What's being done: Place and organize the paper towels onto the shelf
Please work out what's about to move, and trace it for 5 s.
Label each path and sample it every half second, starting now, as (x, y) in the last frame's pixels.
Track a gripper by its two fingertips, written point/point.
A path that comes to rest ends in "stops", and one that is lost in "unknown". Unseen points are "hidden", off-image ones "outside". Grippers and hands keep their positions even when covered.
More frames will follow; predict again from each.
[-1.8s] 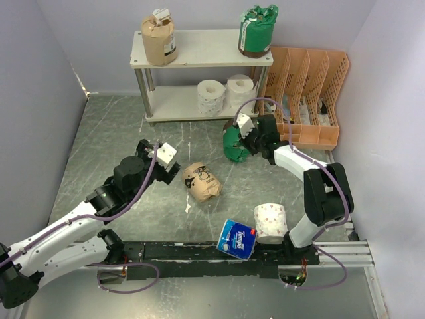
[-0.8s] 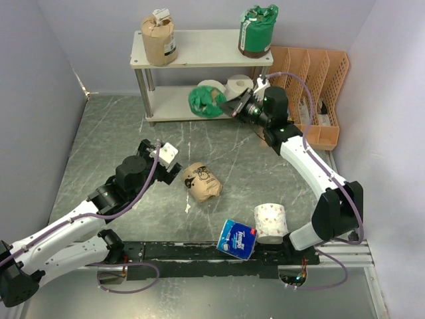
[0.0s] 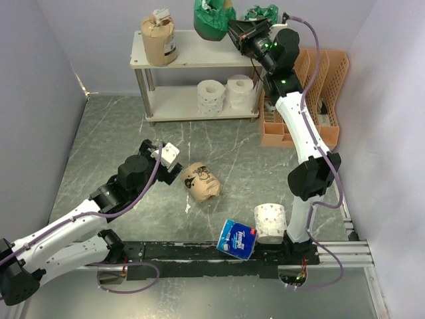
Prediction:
green-wrapped paper roll: (214, 17) (226, 36) (223, 35) stops
brown-wrapped roll with cartoon print: (202, 182) (202, 182) (202, 182) (202, 182) (202, 184) (202, 183) (203, 182) (219, 137) (188, 69) (179, 48) (180, 42)
robot's left gripper: (158, 147)/(178, 162) (157, 147)/(177, 162) (164, 150)/(183, 166) (190, 158)/(202, 173) (192, 168)/(201, 172) (192, 175)/(197, 177) (195, 177)/(195, 177) (210, 126)/(210, 127) (190, 79)/(190, 80) (182, 51)/(183, 52) (189, 50)/(190, 51)
robot's right gripper: (225, 21)/(225, 22) (236, 37)/(236, 40) (223, 37)/(231, 54) (239, 116)/(252, 118) (238, 134)/(255, 129) (243, 152)/(261, 148) (244, 152)/(263, 149) (245, 152)/(264, 149) (249, 150)/(268, 149) (249, 149)/(269, 148) (247, 146)/(268, 144)

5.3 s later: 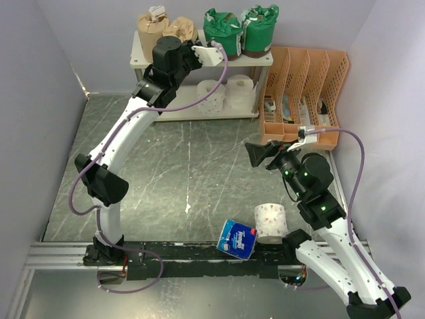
blue Tempo paper roll: (237, 239) (237, 239) (237, 239) (237, 239) (237, 239) (237, 239) (239, 242) (242, 245) (244, 228) (218, 168) (177, 114)
robot's left gripper: (189, 43)/(190, 44) (192, 35)/(193, 37) (189, 24)/(203, 48) (181, 25)/(207, 47) (208, 158)/(219, 175) (202, 202)/(215, 211) (220, 224)/(233, 230) (228, 236)/(239, 242) (235, 237)/(235, 237) (219, 166)/(219, 167) (178, 113)/(178, 113)
robot's right gripper: (247, 142)/(268, 140) (244, 137)/(266, 134) (243, 136)/(266, 132) (257, 137)/(280, 135) (260, 145)/(283, 146) (264, 146)/(284, 149) (264, 148)/(284, 150) (266, 151)/(286, 152) (266, 152)/(287, 154) (269, 152)/(290, 154) (271, 151)/(292, 152)

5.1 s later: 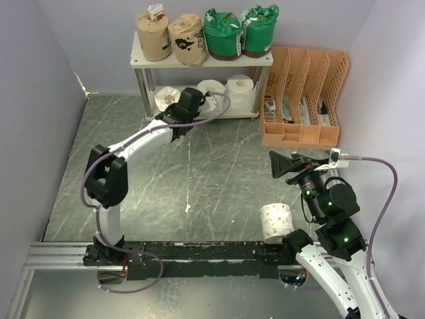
blue Tempo paper roll: (169, 104) (166, 99) (163, 95) stops
robot's left gripper: (178, 107)/(178, 107) (174, 95)/(174, 96) (164, 95)/(167, 100) (158, 81)/(169, 99) (148, 100)/(170, 114) (148, 131)/(172, 141) (151, 137)/(174, 146) (154, 138)/(176, 148) (155, 139)/(177, 149) (157, 140)/(178, 152) (158, 141)/(179, 153)
robot's right gripper: (272, 150)/(293, 152) (280, 149)/(304, 151) (279, 148)/(303, 150) (262, 152)/(290, 155) (253, 213)/(278, 212) (248, 193)/(273, 192) (253, 199)/(279, 196) (261, 212)/(287, 211) (256, 199)/(282, 198) (267, 205)/(269, 205) (258, 207)/(259, 207)

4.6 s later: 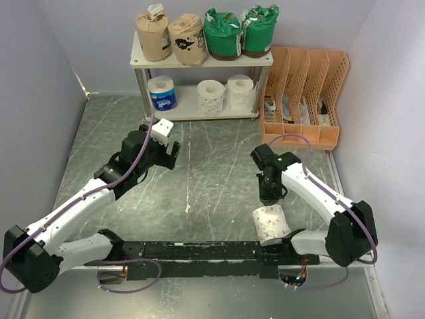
white dotted paper roll: (272, 225) (270, 224) (269, 224) (268, 224) (268, 224) (262, 225) (240, 205) (211, 162) (188, 127) (179, 101) (184, 98)
robot's left gripper: (158, 140)/(179, 152) (159, 141)/(179, 153) (159, 142)/(179, 154) (165, 145)/(184, 158) (166, 145)/(185, 159) (166, 145)/(186, 159) (158, 143)/(179, 154) (94, 121)/(125, 118) (75, 149)/(106, 144) (79, 154)/(111, 154) (84, 155)/(116, 155)
robot's right gripper: (266, 206)/(267, 206) (249, 203)/(250, 203) (236, 186)/(262, 187) (255, 203)/(282, 205) (258, 207)/(284, 209) (265, 210)/(268, 210) (231, 189)/(236, 190) (206, 146)/(210, 146) (192, 116)/(196, 117) (184, 93)/(188, 94) (187, 90)/(196, 93)

